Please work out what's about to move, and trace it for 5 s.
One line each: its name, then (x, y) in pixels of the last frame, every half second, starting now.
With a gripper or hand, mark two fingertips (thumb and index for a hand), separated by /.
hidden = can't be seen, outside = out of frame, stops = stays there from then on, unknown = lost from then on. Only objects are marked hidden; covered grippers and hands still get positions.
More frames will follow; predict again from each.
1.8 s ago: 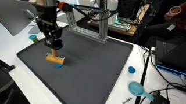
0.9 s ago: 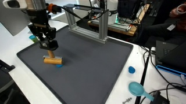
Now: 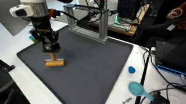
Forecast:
wooden roller with black mount: (53, 56) (53, 56) (53, 55) (53, 55) (53, 55) (54, 54) (54, 54) (54, 54) (55, 53) (55, 51) (54, 50)
white VR controller: (176, 14) (174, 14) (176, 15) (176, 16) (175, 17) (175, 17) (175, 15) (175, 13) (176, 10) (179, 4) (181, 1)
human hand: (174, 13)/(172, 18) (173, 14)/(170, 18) (174, 14)/(172, 18) (175, 15)/(172, 19) (175, 16)/(172, 20) (174, 16)/(171, 20) (175, 14)/(171, 18) (175, 12)/(171, 16) (176, 9)/(172, 12) (178, 4)/(175, 7) (180, 1)/(177, 4)
gripper: (47, 47)/(54, 48) (46, 46)/(53, 47) (46, 46)/(53, 47) (47, 46)/(53, 46) (47, 45)/(54, 46) (47, 45)/(54, 46) (48, 45)/(54, 45) (48, 44)/(54, 45) (48, 44)/(54, 45) (48, 44)/(54, 45) (52, 39)/(58, 40)

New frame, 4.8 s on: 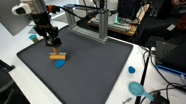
wooden roller with black mount: (56, 51) (52, 49) (50, 50) (52, 52) (54, 54) (55, 55) (54, 56) (54, 56) (53, 58) (44, 53) (40, 47)
white VR controller: (180, 1) (182, 1) (183, 2) (181, 5) (180, 8) (179, 10) (181, 12) (181, 13) (180, 9) hidden hidden
human hand: (179, 1)/(176, 4) (180, 1)/(178, 5) (181, 2)/(179, 6) (180, 5)/(177, 9) (179, 8)/(176, 12) (178, 11)/(175, 15) (180, 12)/(177, 16) (181, 13)/(177, 17) (179, 9)/(176, 13) (178, 22)/(179, 26) outside
gripper: (49, 42)/(55, 42) (49, 39)/(55, 40) (43, 39)/(50, 40) (49, 44)/(55, 45) (50, 45)/(56, 46) (49, 46)/(54, 47) (48, 47)/(53, 47) (47, 47)/(53, 48) (46, 48)/(52, 50) (40, 46)/(46, 48) (30, 29)/(36, 31)

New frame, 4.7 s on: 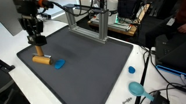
wooden roller with black mount: (40, 51) (40, 46) (45, 48) (53, 54) (56, 53) (59, 51) (64, 46) (57, 45) (55, 47) (54, 51) (53, 54)
gripper: (33, 39)/(39, 41) (32, 31)/(38, 32) (41, 38)/(45, 40) (47, 41)/(49, 44) (52, 44)/(54, 48) (56, 40)/(55, 43) (62, 34)/(61, 37) (56, 32)/(53, 36) (53, 32)/(49, 36) (50, 37)/(46, 42) (50, 43)/(47, 48)

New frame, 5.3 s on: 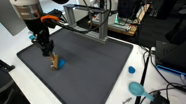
wooden roller with black mount: (52, 57) (53, 57) (54, 57) (57, 56) (60, 55) (62, 53) (56, 51) (60, 40) (66, 35) (77, 28) (86, 23)
gripper: (49, 45)/(46, 50) (50, 46)/(47, 51) (52, 46)/(50, 51) (53, 45)/(51, 50) (54, 45)/(53, 49) (61, 44)/(60, 49) (51, 40)/(51, 44) (56, 27)/(56, 31) (62, 23)/(62, 26) (75, 14)/(78, 17) (83, 8)/(86, 11)

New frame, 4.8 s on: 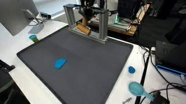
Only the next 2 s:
wooden roller with black mount: (85, 23) (88, 23) (90, 18) (91, 17) (93, 17)
gripper: (82, 9)/(86, 12) (85, 10)/(90, 12) (87, 6)/(92, 8) (88, 4)/(92, 6) (90, 5)/(95, 6)

